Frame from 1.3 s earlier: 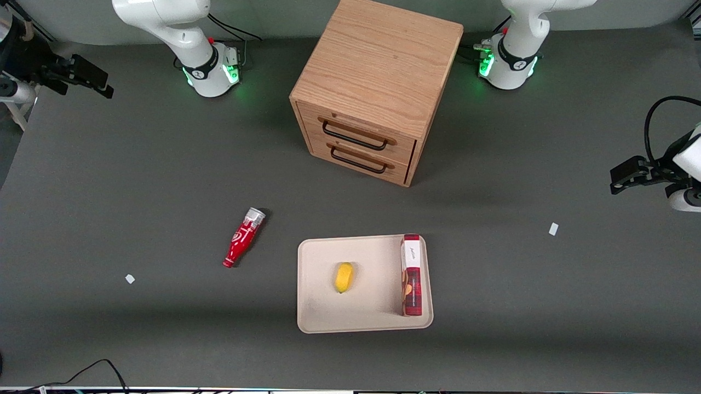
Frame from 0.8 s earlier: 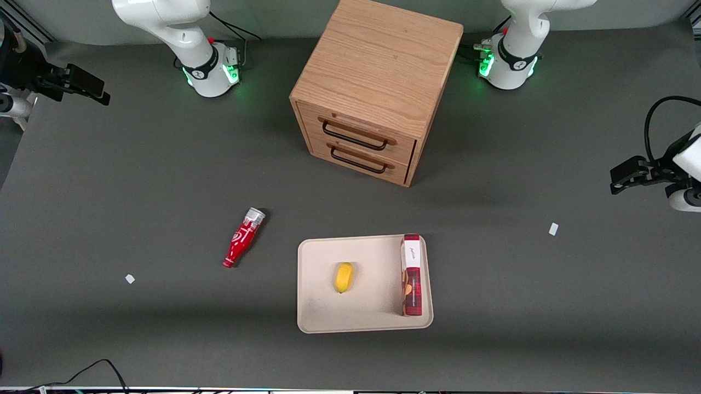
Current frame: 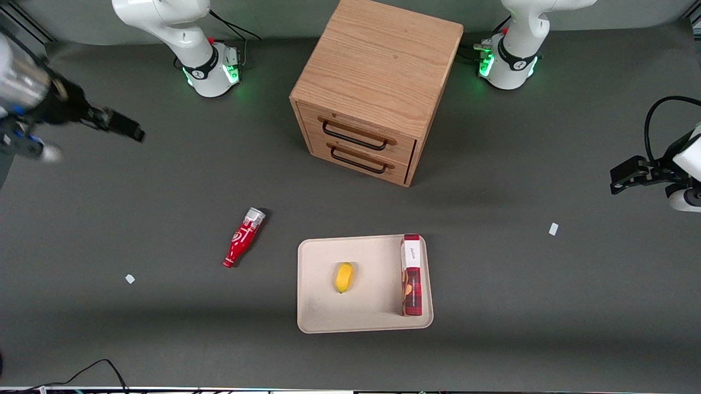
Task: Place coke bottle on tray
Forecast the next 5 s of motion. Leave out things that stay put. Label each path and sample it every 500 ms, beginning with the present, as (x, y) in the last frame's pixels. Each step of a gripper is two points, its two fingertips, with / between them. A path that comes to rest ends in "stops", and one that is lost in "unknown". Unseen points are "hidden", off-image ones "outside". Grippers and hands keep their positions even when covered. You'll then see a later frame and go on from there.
red coke bottle: (244, 236) (244, 236) (245, 237) (246, 238) (250, 235) (235, 233) (285, 259) (311, 269) (310, 272) stops
gripper: (103, 125)/(141, 136) (209, 207)/(236, 226) (233, 229)/(256, 246) (241, 233)/(254, 242) (243, 231)/(257, 240) (225, 230)/(246, 231) (279, 257)/(298, 257) (305, 268)/(321, 269) (305, 271)/(320, 273) (296, 272)/(321, 276) (295, 272)/(322, 276)

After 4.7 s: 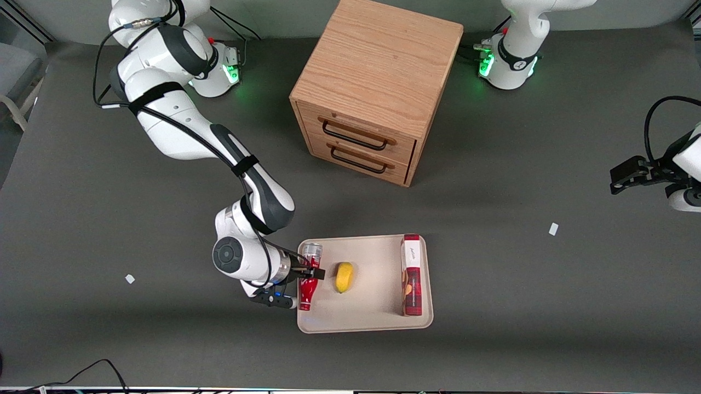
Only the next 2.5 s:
red coke bottle: (309, 275) (314, 276) (318, 277) (326, 278) stops
gripper: (295, 272)/(322, 276) (295, 272)/(322, 276) (292, 275)/(320, 279) (233, 234)/(268, 237) (122, 146)/(165, 154) (97, 102)/(134, 111)

